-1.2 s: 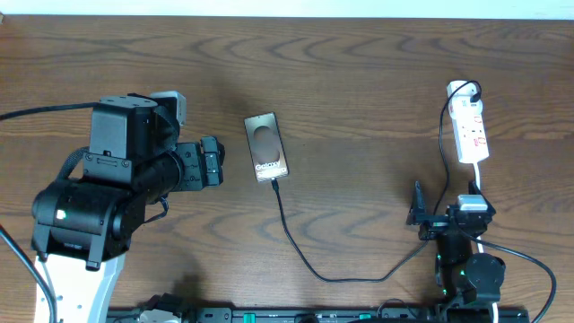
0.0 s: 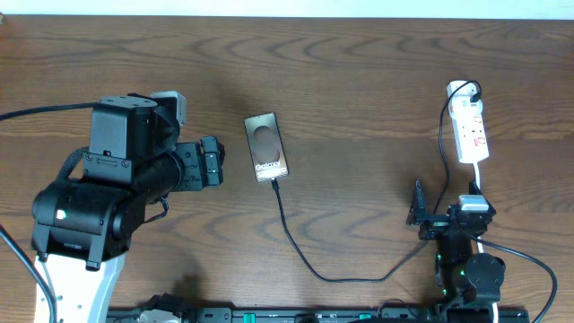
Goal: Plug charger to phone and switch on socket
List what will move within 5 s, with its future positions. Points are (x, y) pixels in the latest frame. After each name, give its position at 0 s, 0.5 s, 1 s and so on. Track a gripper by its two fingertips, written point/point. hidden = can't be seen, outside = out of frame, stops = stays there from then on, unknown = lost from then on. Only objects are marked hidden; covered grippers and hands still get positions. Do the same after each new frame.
robot's left gripper: (173, 148)/(224, 148) (160, 169)/(212, 168) (152, 180)/(202, 185) (146, 194)/(196, 200) (145, 185)/(195, 190) (148, 183)/(195, 186) (147, 184)/(190, 182) (143, 185)/(189, 185) (132, 186)/(180, 184) stops

